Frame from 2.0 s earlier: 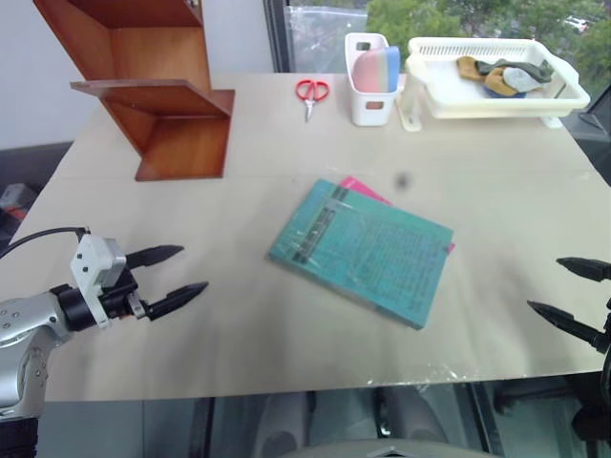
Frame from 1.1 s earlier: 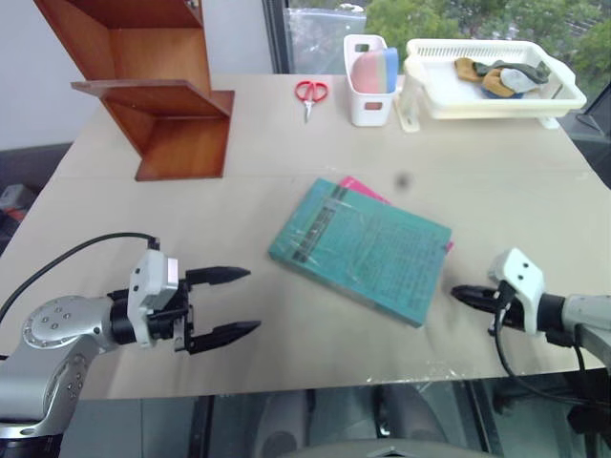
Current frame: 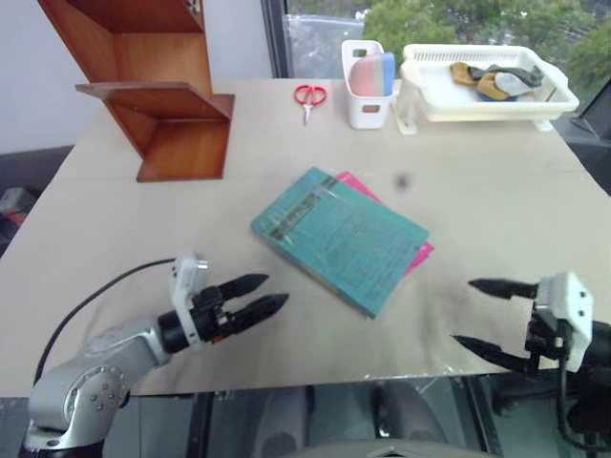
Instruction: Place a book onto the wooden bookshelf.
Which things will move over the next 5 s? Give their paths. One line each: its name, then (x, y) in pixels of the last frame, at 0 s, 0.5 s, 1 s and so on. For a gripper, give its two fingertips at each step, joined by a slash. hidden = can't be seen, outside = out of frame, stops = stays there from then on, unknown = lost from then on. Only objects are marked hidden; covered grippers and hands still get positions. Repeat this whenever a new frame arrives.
teal book: (342, 239) (342, 239) (340, 239) (341, 242) (342, 243) (342, 243) (337, 230) (336, 213) (349, 218) (345, 213) (340, 208)
pink book: (356, 238) (356, 238) (352, 239) (354, 241) (355, 241) (355, 241) (355, 241) (355, 241) (354, 240) (350, 231) (346, 223)
left gripper: (269, 276)/(289, 295) (315, 265)/(310, 274) (305, 259)/(307, 269) (286, 263)/(286, 279) (282, 259)/(280, 277) (301, 247)/(297, 266) (317, 235)/(311, 255) (313, 215)/(306, 232) (316, 211)/(307, 233) (304, 231)/(297, 246) (292, 252)/(287, 259)
right gripper: (468, 282)/(451, 335) (448, 229)/(426, 291) (438, 234)/(416, 292) (439, 229)/(416, 287) (438, 227)/(415, 286) (437, 228)/(414, 286) (438, 232)/(415, 289) (437, 233)/(415, 290) (429, 237)/(409, 288) (416, 251)/(405, 281) (403, 265)/(402, 273)

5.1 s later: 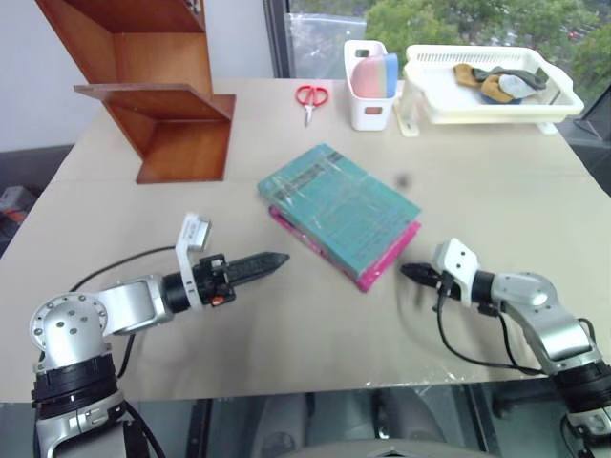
teal book: (339, 207) (332, 204) (324, 202) (315, 203) (310, 209) (305, 215) (309, 214) (311, 214) (309, 213) (308, 181) (308, 61)
pink book: (345, 221) (337, 217) (329, 214) (322, 215) (322, 215) (323, 215) (328, 216) (330, 216) (330, 216) (329, 216) (335, 216)
left gripper: (289, 256)/(284, 261) (291, 256)/(292, 286) (285, 258)/(294, 302) (272, 265)/(290, 300) (253, 263)/(274, 299) (247, 259)/(264, 285) (265, 242)/(260, 251) (283, 229)/(276, 242) (287, 219)/(282, 239) (272, 196)/(271, 212) (263, 71)/(274, 98)
right gripper: (401, 268)/(401, 271) (401, 265)/(401, 268) (401, 230)/(401, 233) (394, 173)/(395, 176) (369, 191)/(370, 195) (370, 202)/(368, 212) (434, 209)/(418, 247) (427, 220)/(407, 277) (430, 229)/(409, 284) (421, 219)/(401, 274) (400, 175)/(380, 233)

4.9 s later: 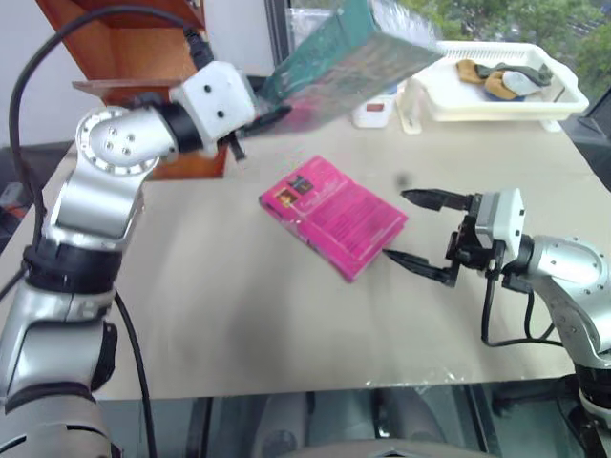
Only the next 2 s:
teal book: (344, 65) (193, 51) (152, 56) (136, 65) (136, 68)
left gripper: (279, 81)/(292, 108) (208, 41)/(211, 69) (171, 48)/(175, 73) (139, 63)/(149, 88) (143, 83)/(180, 125)
right gripper: (400, 193)/(382, 250) (409, 110)/(381, 170) (436, 66)/(401, 121) (431, 93)/(398, 147) (426, 169)/(402, 214)

